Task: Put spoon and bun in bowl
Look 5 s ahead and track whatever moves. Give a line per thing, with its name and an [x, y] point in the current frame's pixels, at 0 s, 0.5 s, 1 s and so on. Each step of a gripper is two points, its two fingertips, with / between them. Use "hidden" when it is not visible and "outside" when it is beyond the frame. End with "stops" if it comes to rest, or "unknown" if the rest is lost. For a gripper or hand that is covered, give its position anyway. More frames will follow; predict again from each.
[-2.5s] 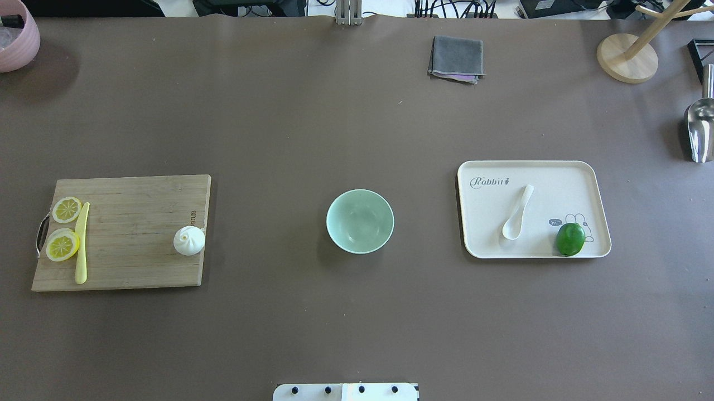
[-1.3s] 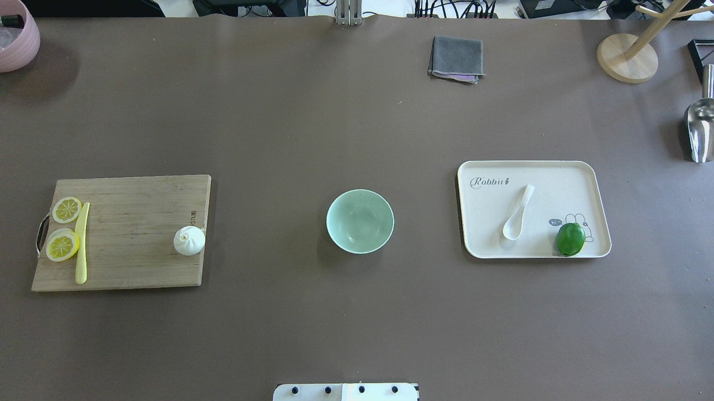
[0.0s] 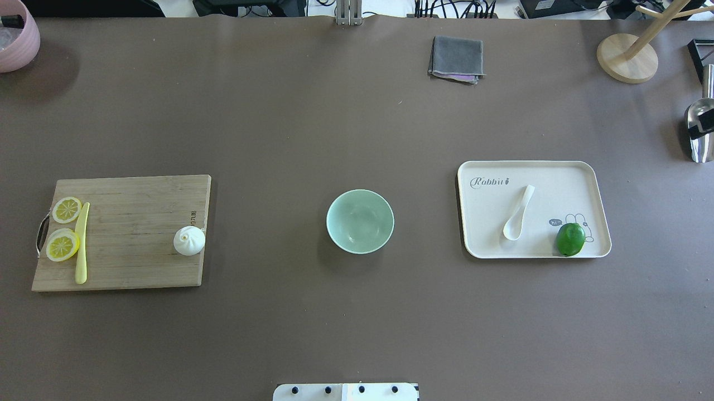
white ceramic spoon: [517, 215] [517, 215] [517, 215] [519, 218] [521, 221] [522, 222] [515, 215] [483, 208] [451, 201] [421, 195] [406, 193]
robot's left gripper: outside [10, 92]/[51, 97] [40, 96]/[80, 101] [41, 97]/[81, 101] [45, 98]/[84, 103] [46, 99]/[85, 104] [75, 107]/[113, 113] [132, 149]/[169, 158] [155, 195]/[191, 206] [172, 221]/[208, 233] [180, 232]/[196, 238]
robot's right gripper: [651, 138]/[694, 139] [574, 164]/[616, 172] [524, 191]/[565, 198] [510, 205]/[549, 209] [509, 206]/[544, 210] [518, 206]/[525, 207] [504, 184]/[512, 186] [473, 170]/[481, 172] [446, 175]/[454, 178] [422, 175]/[430, 178] [401, 172]/[409, 175]

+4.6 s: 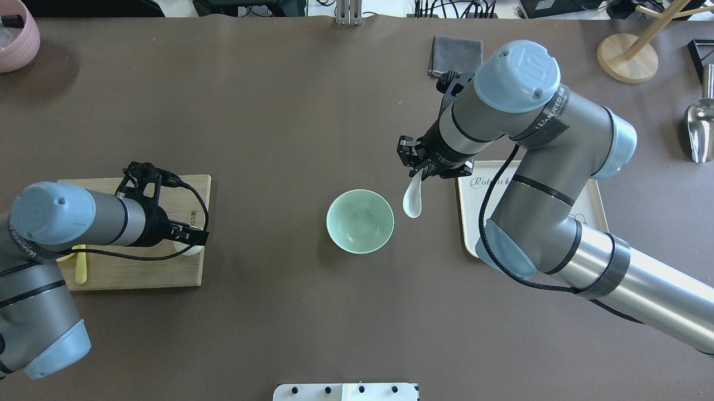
white ceramic spoon: [414, 194] [401, 195] [373, 209] [357, 227] [359, 223] [361, 214] stops
white steamed bun: [190, 241] [185, 239] [176, 231] [172, 217] [183, 210] [231, 189] [312, 201] [341, 203] [349, 212] [351, 225] [354, 235]
robot's left gripper: [171, 224]/[206, 235] [183, 233]/[196, 238] [175, 223]/[183, 226] [174, 209]/[178, 210] [183, 203]/[188, 204] [234, 180]/[240, 181] [310, 188]/[315, 188] [345, 194]/[351, 194] [354, 189]/[371, 188] [336, 181]/[378, 181] [239, 122]/[284, 131]
robot's right gripper: [415, 173]/[422, 176] [398, 174]/[406, 177] [374, 187]/[381, 189] [358, 205]/[365, 207] [358, 199]/[373, 202] [360, 175]/[402, 187] [425, 166]/[469, 171] [466, 166]/[508, 162] [482, 157]/[524, 152] [507, 144]/[551, 138] [589, 142]/[635, 133]

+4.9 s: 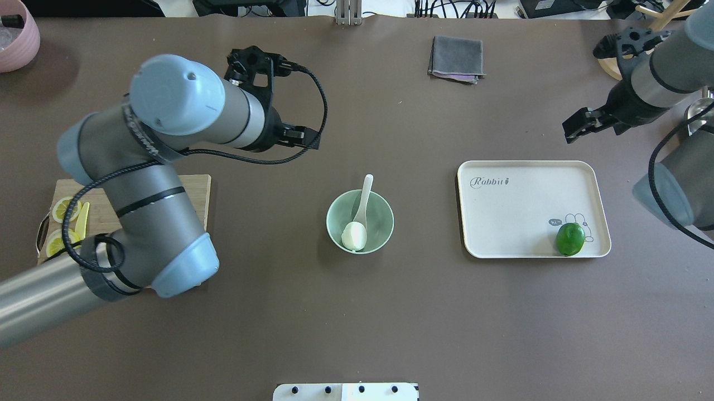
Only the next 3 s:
robot's left gripper: [266, 135]/[311, 142] [93, 66]/[139, 83] outside outside outside outside outside
robot's right gripper: [568, 139]/[613, 132] [681, 155]/outside outside outside outside stops

